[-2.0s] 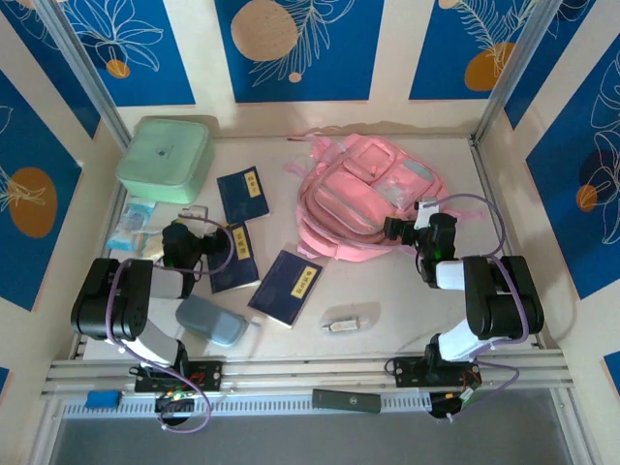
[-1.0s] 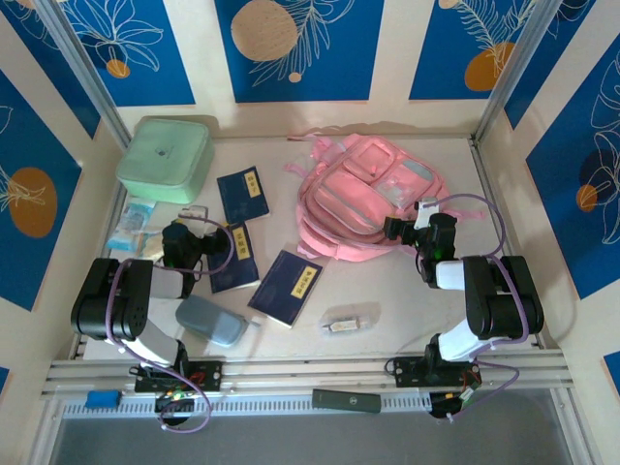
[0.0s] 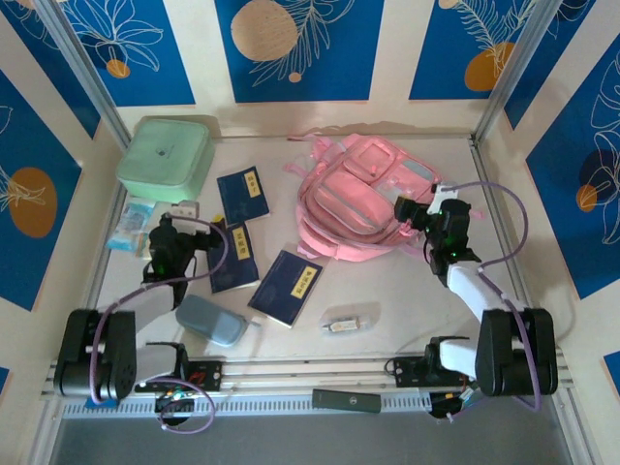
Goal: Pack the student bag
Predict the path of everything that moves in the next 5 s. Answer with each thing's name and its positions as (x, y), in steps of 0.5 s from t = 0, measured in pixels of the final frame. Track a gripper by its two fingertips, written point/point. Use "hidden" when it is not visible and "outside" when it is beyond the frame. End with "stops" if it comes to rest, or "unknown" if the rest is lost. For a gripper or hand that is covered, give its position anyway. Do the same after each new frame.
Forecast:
pink backpack: (368, 199) (368, 199) (368, 199) (368, 199) (367, 194) (363, 188) (361, 185) (361, 184) (361, 184) (368, 188) (373, 193)
robot's left gripper: (182, 212)/(216, 216) (161, 212)/(193, 201) (202, 232)/(226, 218) (241, 249)/(266, 241) (257, 242)/(284, 237) (264, 240)/(293, 237) (314, 246)/(343, 249) (327, 244)/(355, 247) (333, 246)/(361, 249) (326, 238)/(354, 239) (312, 213)/(339, 215)
robot's right gripper: (406, 198)/(439, 203) (418, 205)/(440, 225) (378, 231)/(399, 252) (348, 243)/(371, 263) (318, 227)/(342, 243) (314, 210)/(339, 224) (394, 212)/(411, 235) (404, 208)/(414, 224) (407, 215)/(409, 217) (405, 217)/(405, 217) (390, 235)/(390, 235)

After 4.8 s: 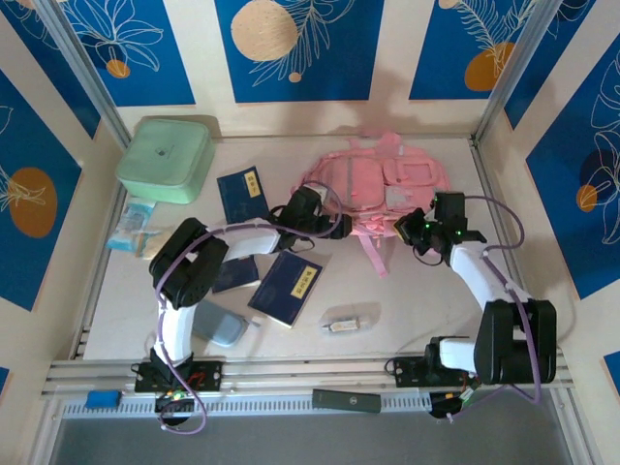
pink backpack: (373, 191) (372, 195) (372, 199) (371, 200) (370, 200) (369, 199) (368, 199) (360, 198) (351, 198) stops
robot's left gripper: (319, 222)/(347, 223) (300, 202)/(328, 205) (345, 251)/(366, 261) (360, 255)/(374, 261) (359, 254)/(371, 259) (363, 246)/(370, 248) (364, 245)/(365, 246) (354, 247)/(355, 248) (356, 244)/(357, 245) (358, 250)/(359, 251) (363, 242)/(364, 242)
robot's right gripper: (396, 227)/(396, 228) (390, 239)/(390, 240) (389, 241)/(389, 241) (388, 239)/(388, 240) (386, 236)/(386, 237) (387, 236)/(387, 237) (393, 236)/(393, 236) (395, 227)/(395, 227) (400, 210)/(407, 226) (376, 226)/(380, 246) (383, 224)/(383, 225)

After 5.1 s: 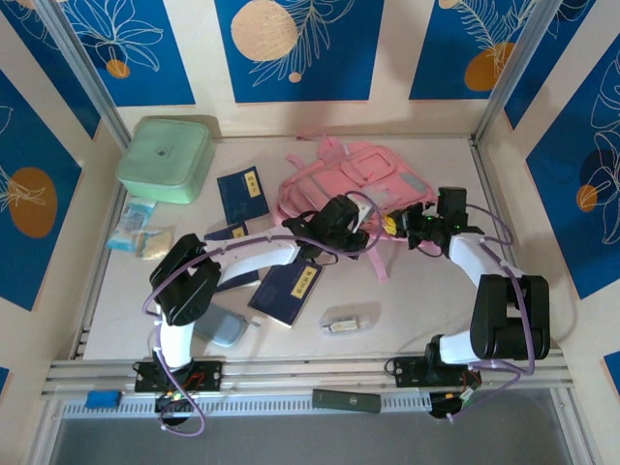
robot's left gripper: (364, 240)/(365, 240) (341, 239)/(342, 239) (342, 242)/(343, 242) (343, 245)/(344, 245) (335, 244)/(336, 244) (337, 246)/(338, 247) (339, 251)/(340, 251) (340, 249)/(341, 249) (331, 252)/(332, 252) (331, 253)/(332, 254) (337, 251)/(338, 251)
robot's right gripper: (387, 220)/(387, 221) (409, 211)/(409, 214) (394, 210)/(400, 237) (357, 227)/(363, 244) (360, 229)/(360, 230) (390, 223)/(393, 229) (363, 229)/(374, 254) (355, 239)/(358, 244) (386, 236)/(386, 237) (385, 218)/(400, 240) (352, 231)/(367, 256)

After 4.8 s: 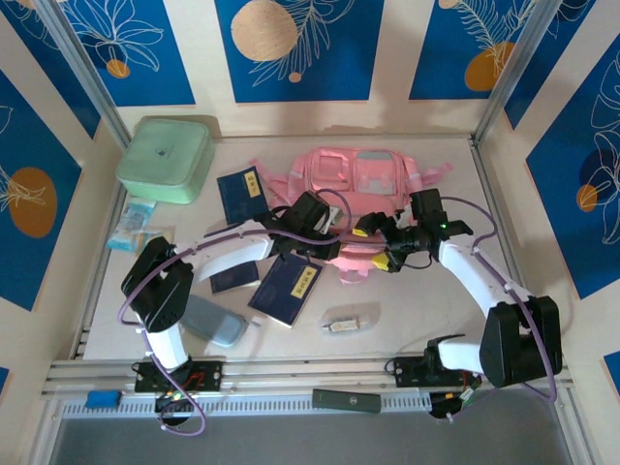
pink backpack: (354, 203) (354, 203) (355, 202) (361, 201) (364, 202) (370, 198) stops
robot's left gripper: (337, 251)/(338, 251) (337, 251)/(338, 251) (338, 248)/(339, 248) (316, 232)/(317, 232) (301, 220)/(302, 220) (308, 195)/(309, 195) (291, 202)/(300, 200) (263, 257)/(279, 256) (248, 289)/(269, 287) (258, 297)/(280, 294) (260, 304)/(281, 301)
robot's right gripper: (356, 233)/(374, 258) (354, 236)/(363, 250) (363, 243)/(363, 243) (390, 235)/(390, 236) (393, 238)/(393, 238) (368, 236)/(369, 236) (359, 228)/(377, 240) (333, 270)/(357, 277) (320, 281)/(343, 288) (317, 282)/(339, 290) (319, 275)/(340, 283)

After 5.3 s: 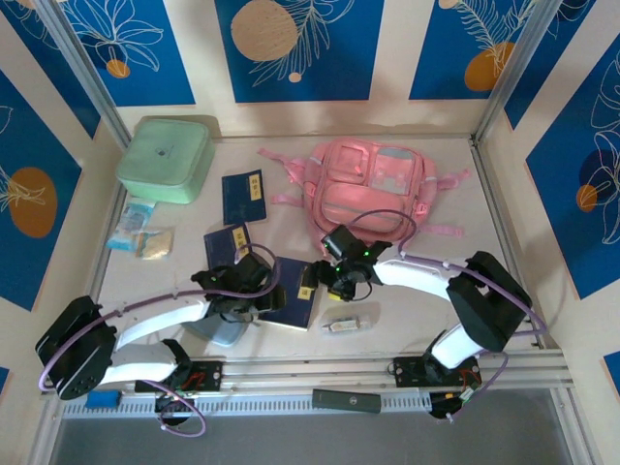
navy book with yellow label: (290, 293) (298, 290) (296, 289) (294, 287) (294, 282) (297, 266) (299, 250) (299, 238) (298, 230) (305, 222) (312, 215)
robot's left gripper: (258, 302)/(279, 299) (271, 305)/(290, 302) (267, 307)/(286, 304) (267, 307)/(286, 304) (266, 307)/(285, 304) (257, 290)/(277, 287) (247, 266)/(267, 263) (273, 250)/(284, 246) (277, 242)/(282, 240) (281, 238)/(282, 238) (296, 226)/(296, 225)
robot's right gripper: (309, 285)/(331, 293) (305, 289)/(326, 297) (302, 285)/(322, 293) (306, 284)/(317, 288) (309, 284)/(311, 284) (308, 276)/(308, 276) (314, 246)/(314, 246) (317, 233)/(317, 234) (320, 232)/(320, 232) (319, 232)/(326, 236) (315, 233)/(325, 247)

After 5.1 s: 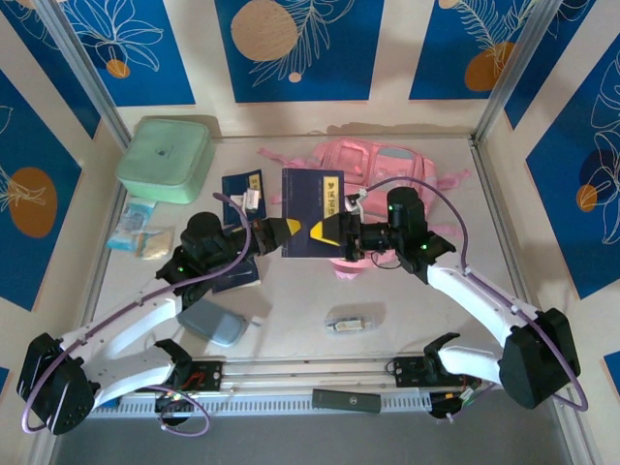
pink backpack: (368, 197) (368, 197) (368, 197) (368, 197) (368, 197) (368, 196) (368, 196) (357, 200) (338, 207) stops
navy book with yellow label: (314, 213) (310, 216) (353, 216) (396, 216) (424, 217) (427, 218) (428, 216) (430, 210) (428, 212) (398, 222) (352, 221)
navy book with yellow label: (244, 197) (244, 197) (244, 197) (244, 197) (244, 197) (244, 197) (244, 197) (242, 197) (236, 201) (231, 203) (231, 203)
robot's left gripper: (298, 225)/(299, 224) (294, 227)/(295, 226) (285, 224)/(295, 223) (300, 211)/(318, 222) (333, 204)/(348, 226) (345, 209)/(353, 233) (351, 215)/(353, 224) (350, 213)/(350, 214) (333, 187)/(334, 188) (337, 169)/(338, 170) (342, 172)/(343, 173)
robot's right gripper: (313, 233)/(321, 245) (328, 234)/(329, 237) (353, 228)/(353, 229) (404, 232)/(405, 233) (428, 232)/(429, 233) (430, 231)/(431, 232) (430, 229)/(431, 231) (434, 222)/(435, 223) (431, 220)/(432, 222) (397, 245)/(397, 247) (358, 231)/(359, 231)

